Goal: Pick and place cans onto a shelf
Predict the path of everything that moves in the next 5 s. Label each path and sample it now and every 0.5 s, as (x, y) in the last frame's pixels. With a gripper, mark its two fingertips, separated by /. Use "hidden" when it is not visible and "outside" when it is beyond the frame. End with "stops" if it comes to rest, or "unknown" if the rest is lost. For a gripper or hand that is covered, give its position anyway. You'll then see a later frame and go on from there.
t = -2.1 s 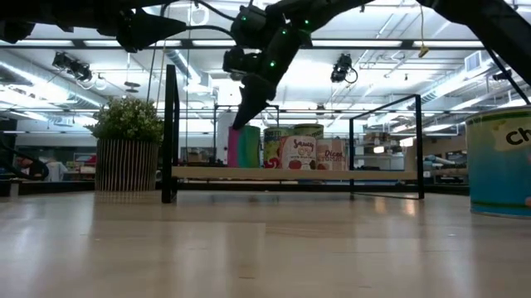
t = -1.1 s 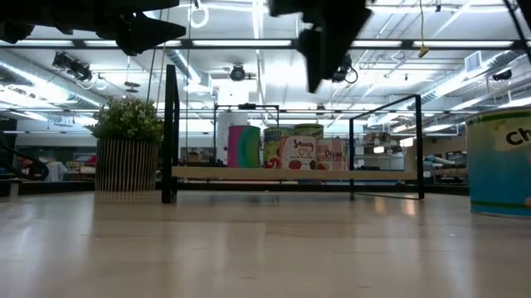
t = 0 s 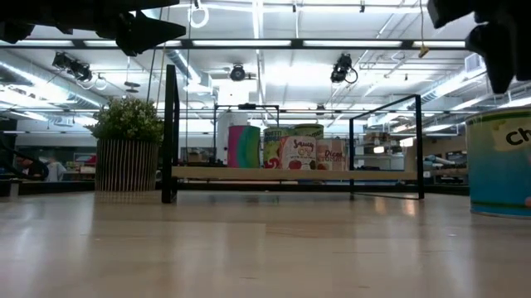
blue cherries can: (513, 162) (513, 162) (513, 162) (477, 163) (446, 159) (419, 150) (393, 141) (326, 98) (245, 98) (223, 131) (234, 119)
robot's left gripper: (185, 29)/outside (185, 29)/outside (185, 30)/outside (185, 30)/outside (185, 30)/(178, 0) (185, 30)/(178, 0) (185, 30)/(178, 1) (185, 30)/(178, 0) (178, 16)/outside (172, 16)/outside (172, 18)/outside
robot's right gripper: (523, 81)/(500, 93) outside/(512, 94) outside outside/(493, 138) (476, 168)/(432, 163) (422, 166)/(388, 162) (419, 162)/(387, 160) (336, 86)/(320, 97) (240, 87)/(233, 89) (223, 129)/(217, 125) (235, 117)/(228, 115)

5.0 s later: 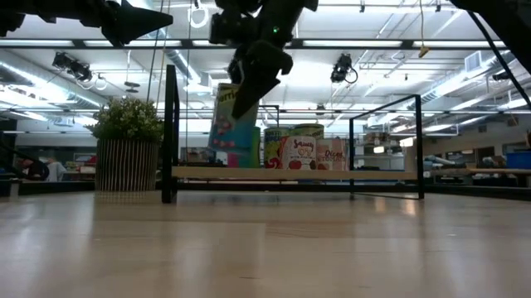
blue cherries can: (234, 119) (261, 99) (266, 102) (250, 103) (230, 111) (230, 127) (238, 136) stops
white tomato sauce can: (298, 153) (298, 153) (298, 153) (298, 153) (298, 153) (298, 153) (298, 153) (298, 153) (298, 153) (298, 153) (285, 152)
diced tomatoes can: (330, 155) (330, 155) (330, 155) (330, 155) (330, 155) (330, 155) (330, 155) (330, 155) (330, 155) (330, 155) (317, 154)
robot's right gripper: (235, 117)/(228, 115) (261, 97)/(253, 97) (274, 102)/(266, 106) (244, 96)/(239, 101) (218, 92)/(217, 95) (224, 122)/(220, 122) (221, 101)/(217, 103) (301, 114)/(294, 113) (355, 130)/(342, 126) (366, 156)/(352, 151) (351, 165)/(335, 161)

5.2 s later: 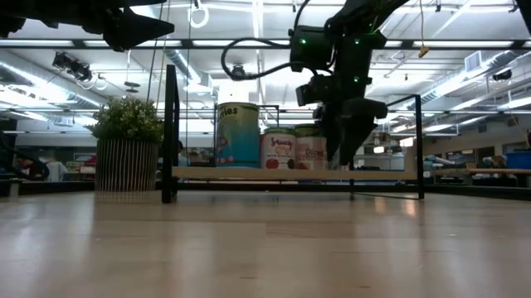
blue cherries can: (238, 136) (229, 134) (225, 134) stops
red pineapple can: hidden hidden hidden hidden hidden hidden hidden hidden (495, 115) (379, 85) (318, 74)
white tomato sauce can: (278, 151) (268, 151) (264, 151) stops
diced tomatoes can: (311, 154) (302, 153) (297, 153) stops
robot's left gripper: (173, 26)/outside (173, 26)/outside (173, 26)/outside (173, 26)/outside (174, 29)/(166, 1) (174, 28)/(166, 3) (174, 26)/(163, 6) (174, 24)/(163, 3) (168, 12)/outside outside (165, 7)/outside
robot's right gripper: (344, 165)/(329, 161) (327, 161)/(318, 158) (329, 158)/(319, 154) (293, 108)/(283, 106) (392, 112)/(389, 130) outside outside outside outside (356, 59)/(369, 75) (325, 57)/(330, 66)

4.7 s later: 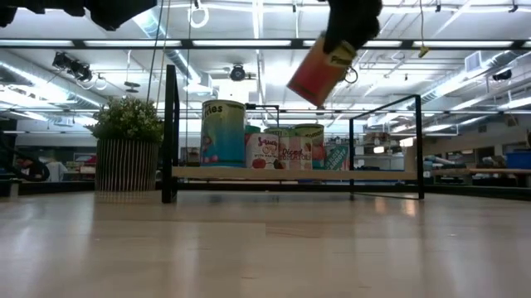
red pineapple can: (322, 70) (315, 76) (285, 81) (253, 78) (232, 82) (228, 98) (223, 113) (221, 120) (218, 126) (216, 131) (216, 132)
robot's left gripper: outside (168, 16)/outside (170, 24)/outside (171, 25)/outside (171, 26)/(165, 0) (167, 33)/(161, 9) stops
robot's right gripper: (328, 52)/(338, 65) (324, 59)/(327, 70) (298, 61)/(305, 82) (288, 66)/(295, 88) (238, 76)/(239, 85) (246, 104)/(244, 102) (231, 104)/(236, 99) (234, 110)/(240, 111) (237, 113)/(243, 114) (233, 115)/(243, 114) (235, 104)/(247, 101)

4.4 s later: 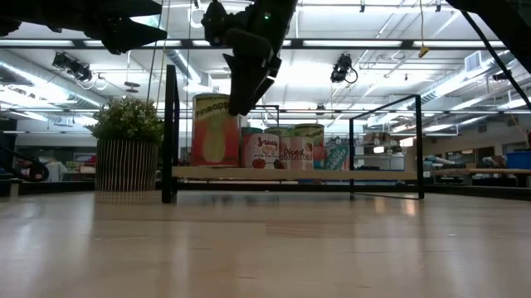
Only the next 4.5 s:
robot's left gripper: (167, 33)/(161, 10) (167, 33)/(161, 10) (163, 34)/(156, 13) (153, 32)/(137, 8) (145, 26)/outside (145, 35)/outside (136, 33)/outside (140, 45)/(110, 13) (141, 47)/(112, 17) (141, 47)/(112, 17)
robot's right gripper: (234, 115)/(242, 115) (235, 111)/(247, 108) (259, 105)/(267, 99) (269, 103)/(276, 100) (312, 79)/(313, 91) (370, 64)/(363, 82) (400, 50)/(388, 74) (389, 64)/(393, 81) stops

